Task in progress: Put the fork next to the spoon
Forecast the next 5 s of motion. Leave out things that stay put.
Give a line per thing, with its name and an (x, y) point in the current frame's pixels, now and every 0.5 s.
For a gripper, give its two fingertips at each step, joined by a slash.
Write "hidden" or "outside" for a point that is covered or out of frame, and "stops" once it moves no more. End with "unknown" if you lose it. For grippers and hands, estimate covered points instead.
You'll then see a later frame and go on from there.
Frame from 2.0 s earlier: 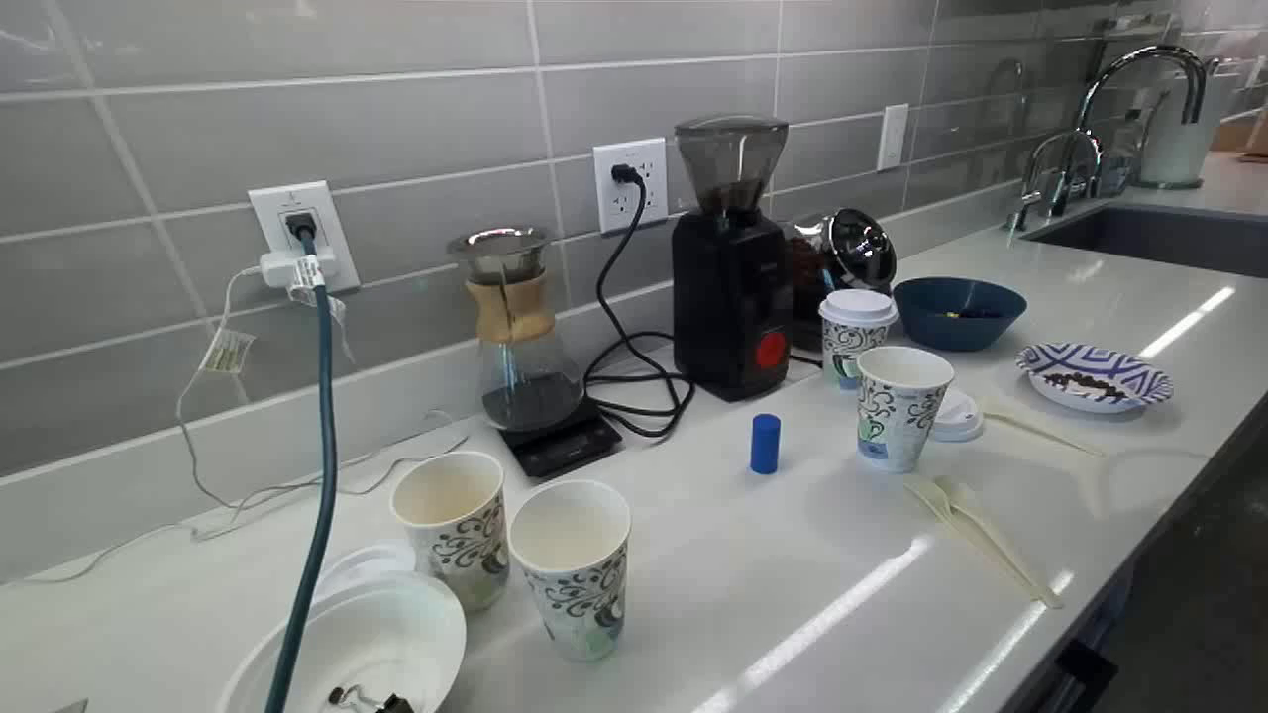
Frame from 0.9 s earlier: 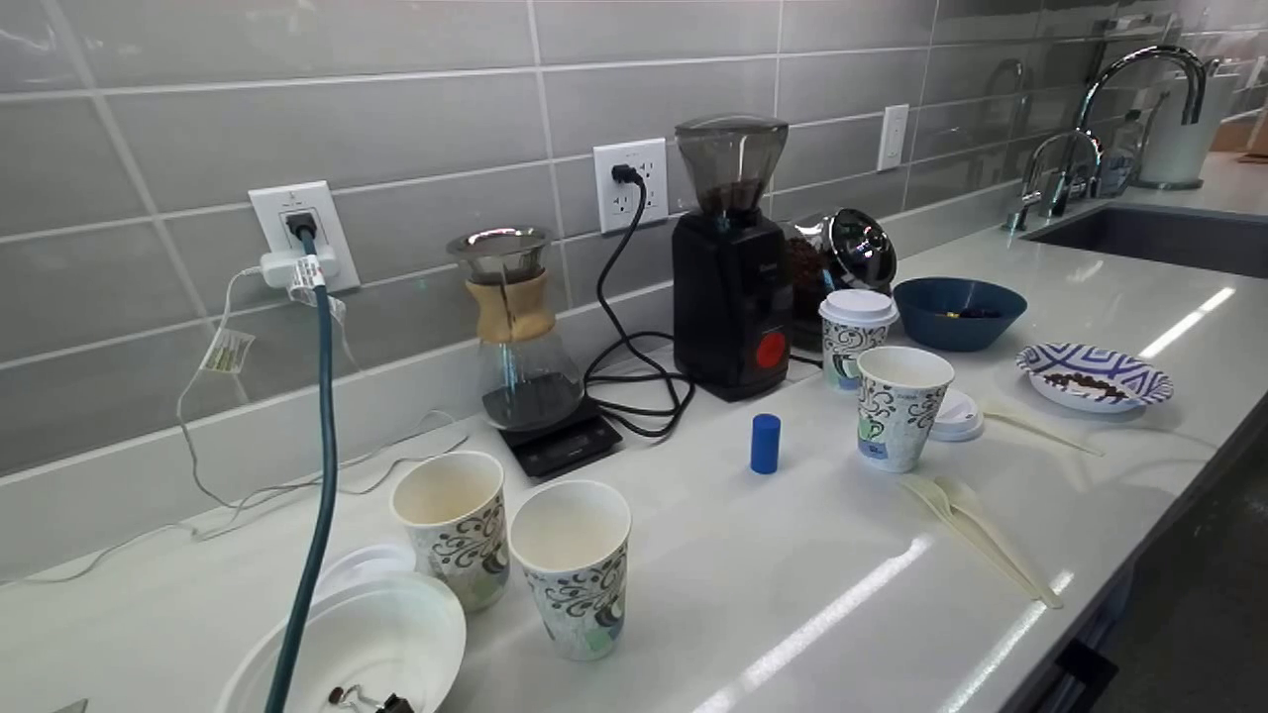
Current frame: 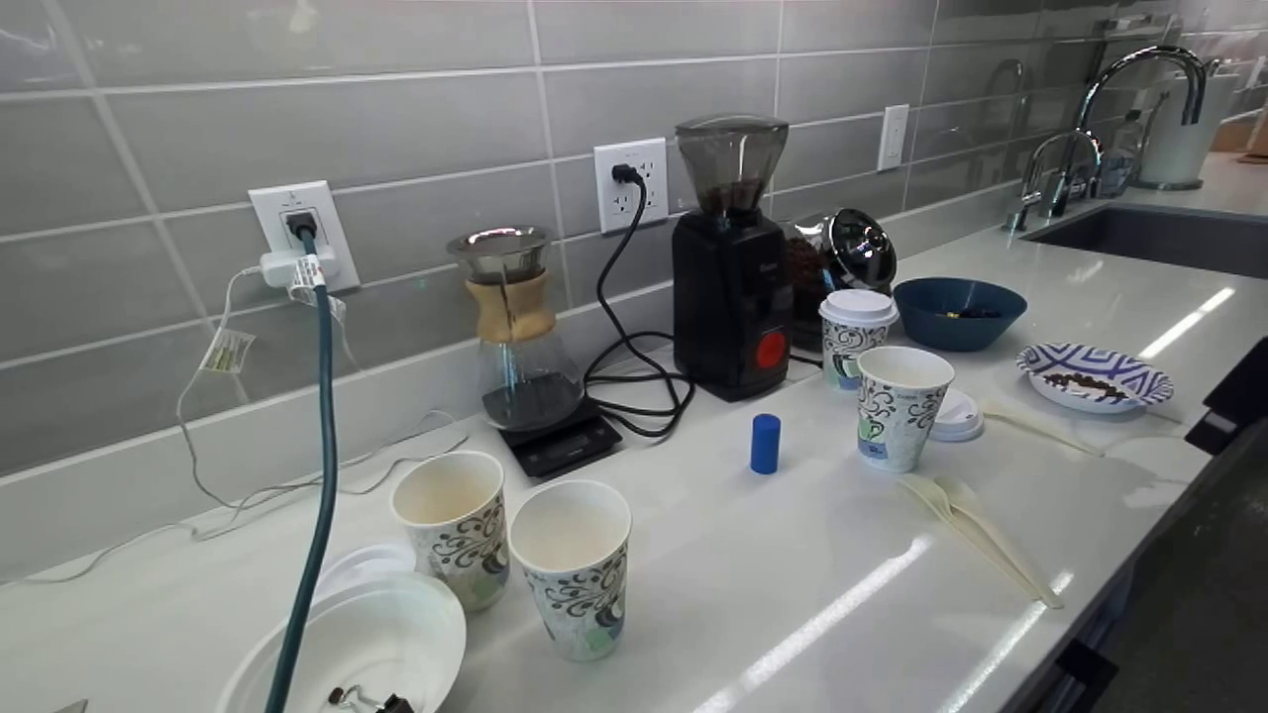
cream plastic utensil: (1028, 424) (1028, 424) (1028, 424) (1028, 424) (1028, 424) (1028, 421) (1028, 409) (1041, 381) (1079, 322) (1091, 288) (1058, 318)
gripper: (1257, 413)/(1204, 446) (1145, 418)/(1111, 438) (1085, 415)/(1065, 430) (1043, 417)/(1028, 433) (1041, 415)/(1028, 431) (1039, 423)/(1034, 429) (1047, 413)/(1041, 419) (1038, 383)/(1033, 388) (1088, 327)/(1081, 331) (1114, 281)/(1109, 282) (1061, 329)/(1053, 330)

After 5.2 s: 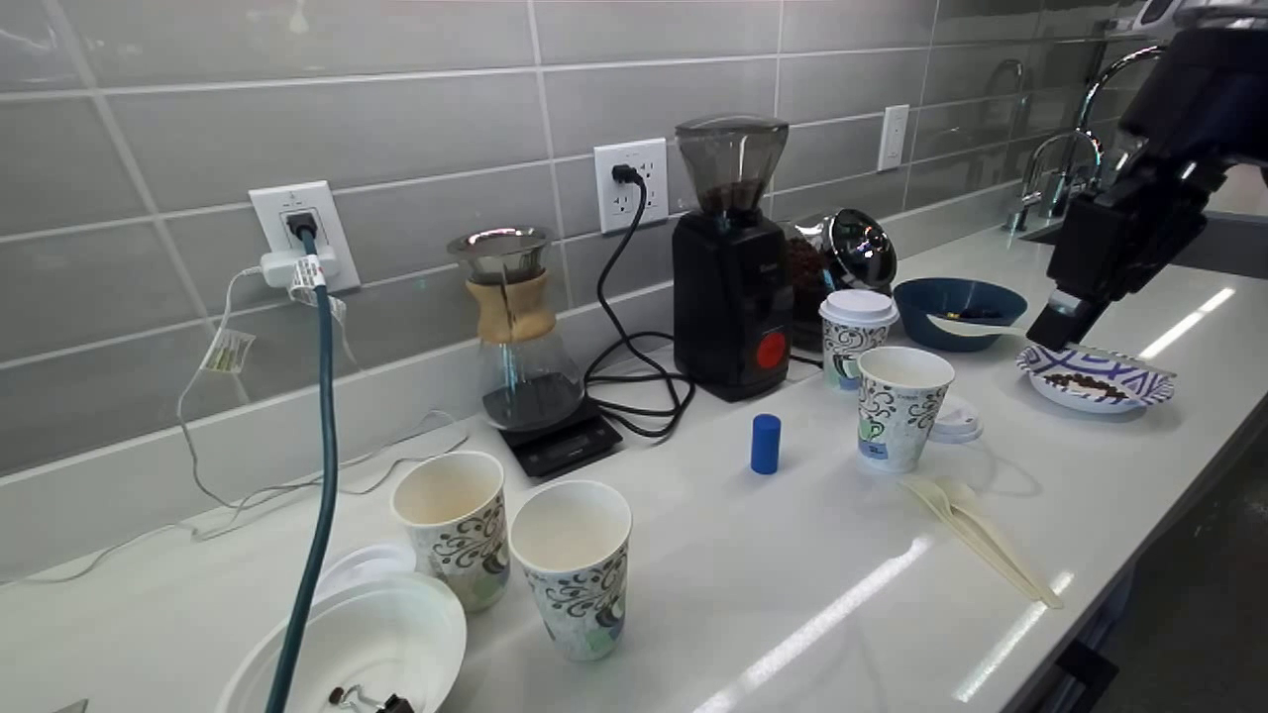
cream plastic utensil: (1038, 341) (1023, 365) (992, 475) (962, 491) (951, 528) (952, 538) stops
gripper: (1057, 344)/(1049, 345) (1043, 367)/(1034, 368) (1008, 480)/(997, 483) (969, 488)/(958, 492) (959, 529)/(947, 533) (961, 532)/(936, 542) (914, 524)/(861, 565) (1143, 421)/(1112, 474) outside outside outside

